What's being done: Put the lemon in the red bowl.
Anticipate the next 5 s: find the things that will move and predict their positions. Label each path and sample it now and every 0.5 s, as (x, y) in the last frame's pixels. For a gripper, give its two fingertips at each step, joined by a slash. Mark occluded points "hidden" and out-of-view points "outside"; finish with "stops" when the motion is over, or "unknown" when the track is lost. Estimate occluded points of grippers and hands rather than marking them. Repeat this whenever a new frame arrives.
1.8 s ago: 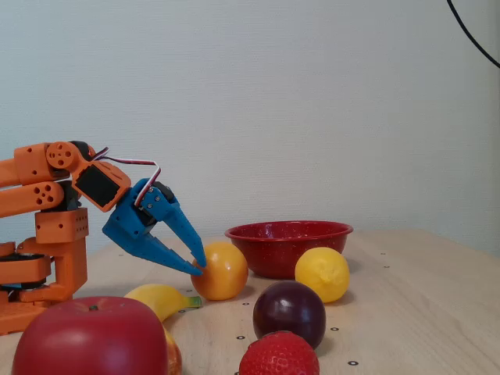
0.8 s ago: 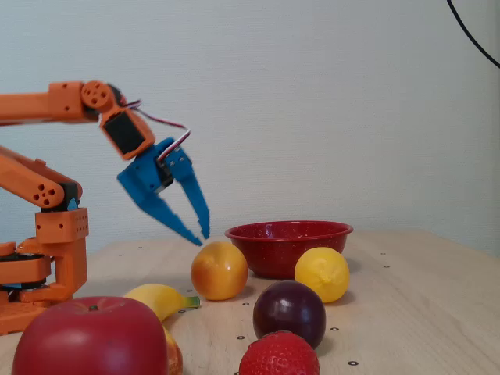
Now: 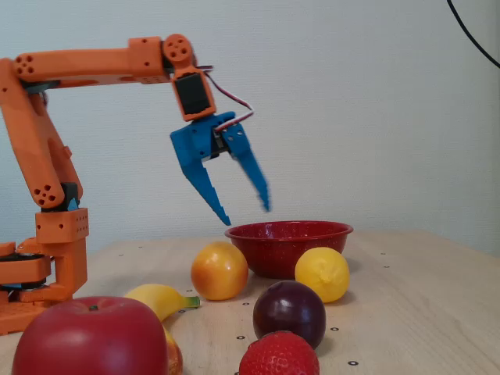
yellow lemon: (322, 275) (322, 275) (322, 275) (322, 275) (325, 275) (332, 274) stops
blue gripper: (229, 225)/(268, 211) (248, 248)/(310, 216) (268, 271)/(353, 222) (283, 289)/(382, 231) (296, 296)/(395, 237) (302, 296)/(399, 237) (303, 296)/(400, 240) (300, 297)/(395, 253) (294, 298)/(391, 263) (290, 298)/(390, 268) (290, 298)/(385, 273)

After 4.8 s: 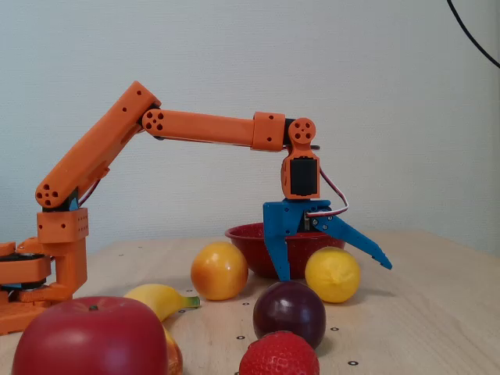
yellow lemon: (333, 274) (329, 274) (326, 274) (326, 274) (326, 274) (309, 259) (279, 185) (267, 147) (264, 138) (279, 205) (291, 244)
blue gripper: (290, 298)/(390, 268) (291, 298)/(377, 281) (291, 298)/(374, 284) (295, 294)/(369, 283) (298, 290)/(364, 282) (280, 274)/(344, 270) (254, 205)/(317, 191) (250, 171)/(300, 145) (253, 164)/(292, 130) (268, 226)/(303, 195) (271, 249)/(298, 227)

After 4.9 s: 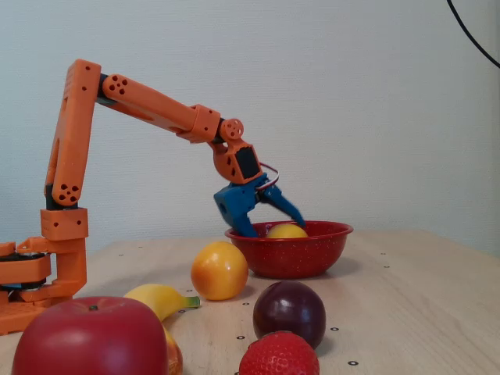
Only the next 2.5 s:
yellow lemon: (287, 243) (306, 246) stops
blue gripper: (271, 255)/(305, 227) (264, 225)/(271, 218) (240, 204)/(245, 198) (227, 228)/(231, 221) (214, 252)/(217, 245) (203, 272)/(206, 264)

